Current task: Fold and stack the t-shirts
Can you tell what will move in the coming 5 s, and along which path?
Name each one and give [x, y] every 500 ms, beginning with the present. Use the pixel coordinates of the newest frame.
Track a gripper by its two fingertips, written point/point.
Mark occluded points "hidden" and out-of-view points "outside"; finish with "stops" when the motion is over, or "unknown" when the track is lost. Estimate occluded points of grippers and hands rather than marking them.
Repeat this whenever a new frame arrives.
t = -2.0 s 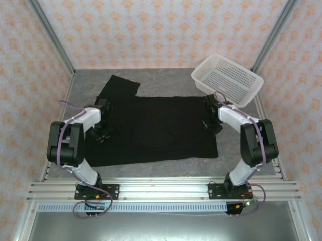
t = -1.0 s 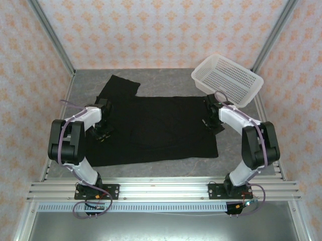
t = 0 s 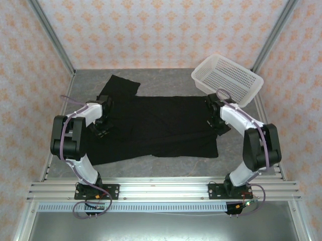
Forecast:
black t-shirt: [148, 125] [148, 125] [149, 125] [150, 125] [151, 125] [154, 127] stops
robot's left gripper: [101, 135]/[103, 134] [94, 132]/[101, 128] [87, 155]/[94, 149] [90, 149]/[90, 149] [90, 146]/[90, 146] [89, 129]/[96, 124] [105, 117]/[110, 115] [108, 118]/[114, 116] [112, 118]/[112, 118] [110, 107]/[110, 107] [101, 113]/[107, 111]
robot's right gripper: [219, 131]/[219, 131] [215, 126]/[221, 132] [214, 150]/[221, 156] [220, 152]/[220, 152] [223, 154]/[223, 154] [224, 150]/[229, 154] [209, 137]/[216, 142] [207, 137]/[214, 142] [207, 138]/[214, 142] [210, 138]/[217, 143] [215, 132]/[217, 134]

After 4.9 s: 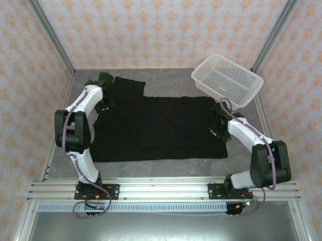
robot's left gripper: [102, 111]/[109, 109] [107, 137]/[110, 135] [98, 139]/[102, 137] [128, 111]/[133, 110] [130, 121]/[136, 122] [131, 124]/[134, 124] [132, 123]/[133, 124] [131, 122]/[132, 122] [129, 121]/[131, 122] [130, 121]/[130, 121] [135, 120]/[135, 120]
robot's right gripper: [216, 134]/[219, 136] [216, 132]/[217, 132] [218, 135]/[219, 136] [194, 118]/[202, 123] [190, 114]/[198, 120] [190, 115]/[198, 120] [191, 116]/[198, 121] stops

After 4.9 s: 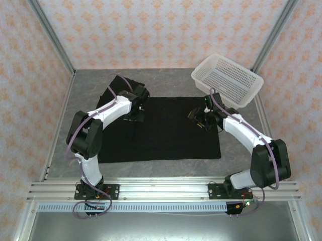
black t-shirt: [149, 127] [149, 127] [149, 127] [149, 127] [149, 127] [150, 127] [150, 126] [149, 126] [144, 127] [139, 129] [137, 129]
robot's left gripper: [135, 120]/[135, 120] [133, 121]/[139, 122] [113, 126]/[120, 124] [111, 130]/[118, 129] [111, 130]/[117, 129] [111, 130]/[116, 129] [110, 130]/[116, 128] [109, 127]/[115, 126] [109, 134]/[114, 132] [93, 138]/[98, 135] [93, 96]/[99, 91]
robot's right gripper: [191, 118]/[198, 123] [203, 121]/[209, 126] [211, 131]/[218, 135] [211, 129]/[215, 131] [213, 131]/[214, 132] [217, 130]/[217, 130] [221, 132]/[221, 132] [217, 127]/[224, 131] [210, 143]/[217, 148] [195, 144]/[203, 149] [187, 114]/[198, 119]

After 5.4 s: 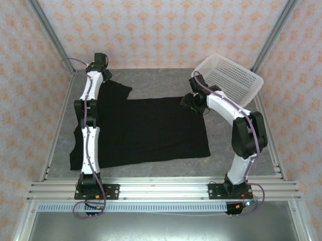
white plastic basket: [227, 81] [227, 81] [227, 81] [227, 81] [227, 81] [228, 81] [233, 80] [236, 82] stops
robot's left gripper: [99, 82]/[105, 77] [102, 83]/[108, 76] [105, 92]/[107, 90] [105, 90]/[105, 90] [109, 85]/[109, 85] [109, 85]/[109, 85] [107, 81]/[107, 81] [108, 82]/[108, 82] [108, 83]/[108, 83] [107, 82]/[107, 82] [104, 81]/[104, 81]
robot's right gripper: [185, 105]/[195, 110] [185, 107]/[195, 113] [184, 106]/[194, 111] [190, 97]/[198, 101] [192, 93]/[199, 96] [193, 93]/[199, 95] [204, 85]/[211, 87] [197, 94]/[206, 96] [193, 94]/[202, 96] stops

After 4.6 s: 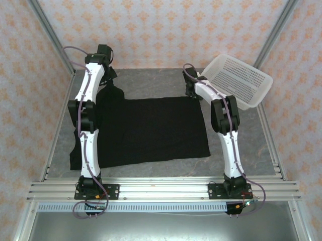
black t-shirt: [137, 129] [136, 130] [136, 131] [135, 131] [136, 131] [136, 131] [136, 131] [137, 130] [142, 129] [148, 128] [149, 135]
robot's left gripper: [107, 82]/[107, 82] [103, 83]/[103, 83] [83, 88]/[83, 88] [81, 87]/[81, 87] [86, 87]/[86, 87] [92, 85]/[92, 85] [92, 84]/[92, 84] [92, 83]/[92, 83] [108, 81]/[108, 81] [107, 83]/[107, 82] [96, 105]/[96, 105]
robot's right gripper: [192, 93]/[200, 96] [190, 95]/[199, 96] [184, 93]/[193, 94] [181, 93]/[189, 94] [186, 94]/[186, 94] [193, 94]/[197, 95] [189, 95]/[196, 97] [194, 97]/[194, 97] [207, 97]/[207, 97] [208, 97]/[208, 97] [211, 109]/[211, 109]

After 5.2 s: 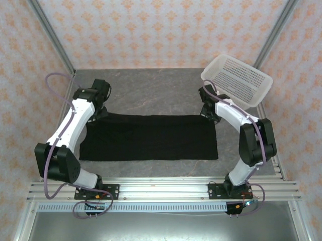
robot's left gripper: [93, 118]/[93, 118] [92, 132]/[92, 132] [92, 146]/[92, 146] [91, 145]/[91, 145] [92, 144]/[92, 144] [93, 150]/[93, 150] [93, 151]/[93, 151] [92, 151]/[92, 151] [95, 151]/[95, 151] [99, 144]/[99, 144] [94, 146]/[94, 146]
robot's right gripper: [213, 115]/[213, 115] [213, 120]/[213, 120] [213, 125]/[213, 125] [215, 124]/[215, 124] [216, 128]/[216, 128] [217, 135]/[221, 137] [213, 132]/[218, 135] [213, 142]/[215, 143] stops

